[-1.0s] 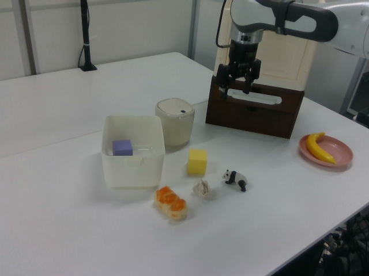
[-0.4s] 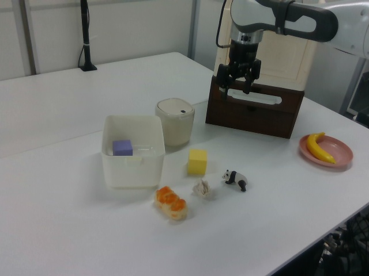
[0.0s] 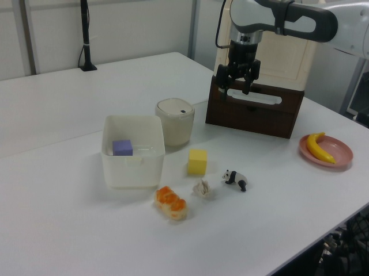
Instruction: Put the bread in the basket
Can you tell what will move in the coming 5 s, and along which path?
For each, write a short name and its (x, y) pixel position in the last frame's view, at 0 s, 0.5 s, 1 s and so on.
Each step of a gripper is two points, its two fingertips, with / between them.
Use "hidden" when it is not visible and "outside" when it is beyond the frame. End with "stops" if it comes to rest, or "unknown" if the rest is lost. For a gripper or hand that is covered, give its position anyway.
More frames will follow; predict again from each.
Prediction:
orange-topped bread roll: (171, 203) (171, 203) (171, 203) (171, 203) (171, 204) (166, 179) (157, 134) (148, 127) (146, 149) (144, 155) (144, 155)
gripper: (245, 94)/(224, 99) (223, 110)/(202, 118) (196, 151)/(176, 165) (182, 184)/(164, 199) (179, 203)/(169, 213) (178, 189)/(172, 194) (164, 135)/(155, 139) (152, 128)/(139, 129) (155, 135)/(130, 137) (162, 121)/(137, 121) (210, 101)/(186, 105)

